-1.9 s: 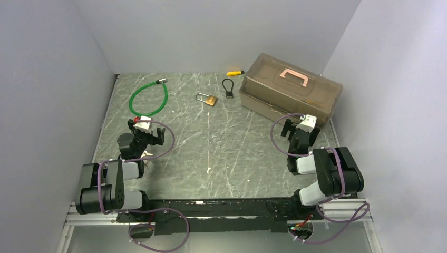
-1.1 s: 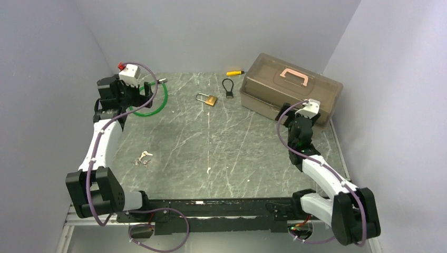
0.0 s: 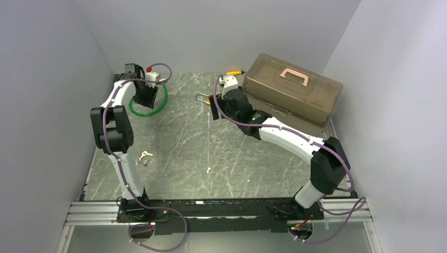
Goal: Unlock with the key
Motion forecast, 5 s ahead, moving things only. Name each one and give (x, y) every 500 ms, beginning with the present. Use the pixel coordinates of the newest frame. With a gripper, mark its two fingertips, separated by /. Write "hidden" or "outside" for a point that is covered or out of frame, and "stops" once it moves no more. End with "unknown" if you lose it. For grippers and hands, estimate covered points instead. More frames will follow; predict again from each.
green cable lock: (149, 97) (149, 97) (149, 97) (149, 99) (151, 113) (156, 127) stops
brass padlock: (207, 99) (207, 99) (207, 99) (207, 99) (207, 99) (207, 99) (207, 99) (206, 100) (203, 103) (196, 113) (195, 114)
robot's left gripper: (146, 105)/(153, 108) (149, 109)/(156, 112) (151, 110)/(151, 110) (149, 114)/(149, 114) (153, 128)/(153, 128) (138, 109)/(154, 115) (139, 123)/(154, 127) (141, 122)/(155, 126) stops
robot's right gripper: (213, 107)/(230, 102) (211, 107)/(226, 100) (211, 108)/(225, 101) (210, 108)/(225, 101) (211, 108)/(226, 101) (208, 91)/(224, 86) (206, 98)/(222, 92) (207, 97)/(220, 94) (206, 100)/(214, 98) (197, 111)/(206, 109) (214, 89)/(227, 87)

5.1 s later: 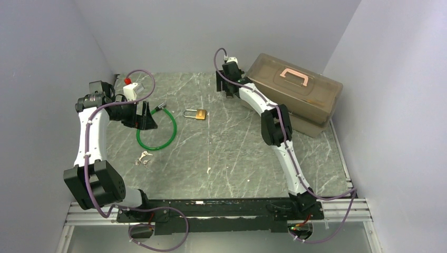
small black cable padlock: (228, 88) hidden hidden hidden hidden hidden hidden (220, 130) stops
large silver keys: (146, 155) (146, 155) (146, 155) (146, 155) (146, 155) (145, 155) (145, 155) hidden hidden hidden (148, 165)
robot's left gripper: (143, 122)/(157, 126) (143, 123)/(157, 126) (144, 125)/(158, 129) (142, 133)/(157, 138) (140, 140)/(155, 146) (127, 147)/(144, 151) (113, 155)/(127, 167) (127, 154)/(132, 169) (131, 154)/(133, 165) (137, 159)/(137, 162) (157, 161)/(157, 163)
robot's right gripper: (220, 88)/(233, 87) (219, 94)/(230, 93) (221, 95)/(227, 94) (210, 126)/(216, 124) (216, 136)/(225, 133) (191, 126)/(202, 121) (199, 137)/(208, 133) (209, 124)/(216, 121) (212, 119)/(218, 116) (214, 120)/(220, 117) (216, 120)/(221, 117)

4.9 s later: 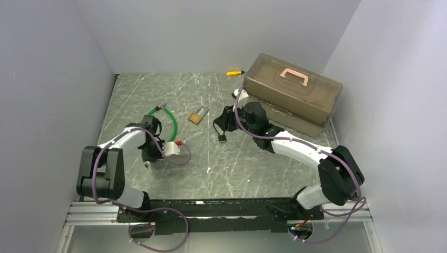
large silver keys: (147, 165) (149, 165) (150, 164) (150, 164) (150, 164) (154, 166) (158, 168) (158, 168) (158, 168) hidden hidden
small keys on ring: hidden hidden (179, 170) (180, 170) (180, 170) (180, 170) hidden hidden (188, 175) stops
robot's left gripper: (152, 159)/(152, 161) (177, 169)/(177, 171) (178, 155)/(176, 164) (140, 153)/(141, 160) (143, 158)/(143, 165) (152, 157)/(151, 164) (174, 167)/(173, 174) (192, 164)/(191, 171) (182, 140)/(183, 160) (159, 135)/(166, 152) (142, 161)/(149, 177)
robot's right gripper: (215, 120)/(221, 118) (221, 118)/(227, 116) (227, 116)/(233, 114) (227, 116)/(232, 115) (227, 117)/(232, 115) (228, 117)/(232, 116) (230, 116)/(234, 115) (231, 115)/(235, 114) (230, 113)/(233, 112) (221, 118)/(225, 116) (216, 125)/(219, 124)

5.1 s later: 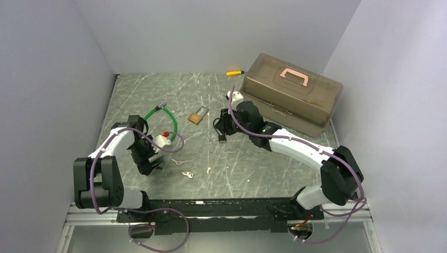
small keys on ring: (188, 175) (188, 175) (188, 175) (188, 175) (188, 175) hidden (191, 175) (194, 175) stops
robot's left gripper: (142, 159)/(149, 175) (147, 161)/(152, 174) (150, 163)/(153, 173) (154, 166)/(155, 172) (165, 171)/(165, 172) (188, 180)/(188, 181) (196, 173)/(196, 174) (204, 162)/(201, 178) (188, 120)/(191, 140) (143, 107)/(159, 122) (143, 126)/(154, 131)
robot's right gripper: (216, 126)/(219, 124) (216, 126)/(219, 124) (218, 124)/(221, 123) (223, 120)/(225, 120) (228, 120)/(230, 119) (233, 118)/(234, 117) (234, 121)/(236, 120) (237, 118)/(239, 117) (226, 112)/(245, 107) (210, 115)/(228, 109) (200, 119)/(212, 113)

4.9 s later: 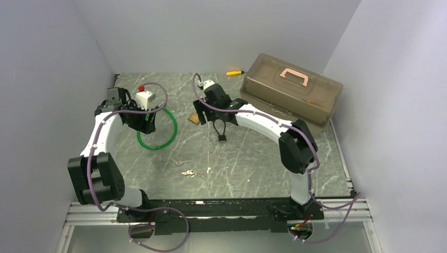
green cable lock: (156, 127) (156, 127) (156, 127) (156, 127) (156, 127) (162, 131) (169, 140) stops
robot's left gripper: (143, 124)/(155, 130) (141, 129)/(152, 133) (138, 110)/(148, 113) (145, 108)/(154, 111) (149, 110)/(157, 114) (162, 113)/(165, 115) (176, 120)/(179, 123) (168, 111)/(178, 120) (151, 118)/(164, 127) (150, 127)/(163, 136) (149, 128)/(162, 136)
robot's right gripper: (200, 119)/(213, 113) (194, 118)/(203, 113) (194, 117)/(202, 113) (193, 121)/(200, 118) (201, 129)/(206, 127) (216, 122)/(222, 120) (209, 114)/(218, 112) (207, 115)/(215, 113) (211, 120)/(217, 118) (206, 110)/(212, 108) (203, 114)/(209, 111)

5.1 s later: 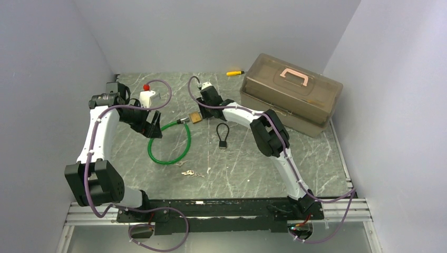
brass padlock: (200, 115) (205, 121) (207, 132) hidden (207, 132) (207, 132) (207, 132) (207, 132) hidden hidden hidden
small keys on ring: (198, 175) (198, 175) (198, 175) (198, 175) hidden hidden hidden hidden hidden hidden (186, 152)
robot's left gripper: (149, 128)/(162, 136) (148, 130)/(161, 138) (148, 131)/(161, 140) (148, 136)/(162, 146) (148, 141)/(161, 151) (148, 144)/(161, 154) (147, 143)/(160, 154) (146, 143)/(159, 154) (150, 148)/(163, 158) (164, 143)/(173, 152) (170, 142)/(177, 153)
robot's right gripper: (204, 114)/(210, 112) (208, 123)/(214, 121) (210, 133)/(216, 130) (198, 147)/(203, 143) (193, 173)/(200, 164) (194, 171)/(199, 165) (195, 175)/(201, 168) (198, 171)/(198, 171) (198, 167)/(198, 167) (195, 159)/(195, 159) (187, 148)/(187, 148)

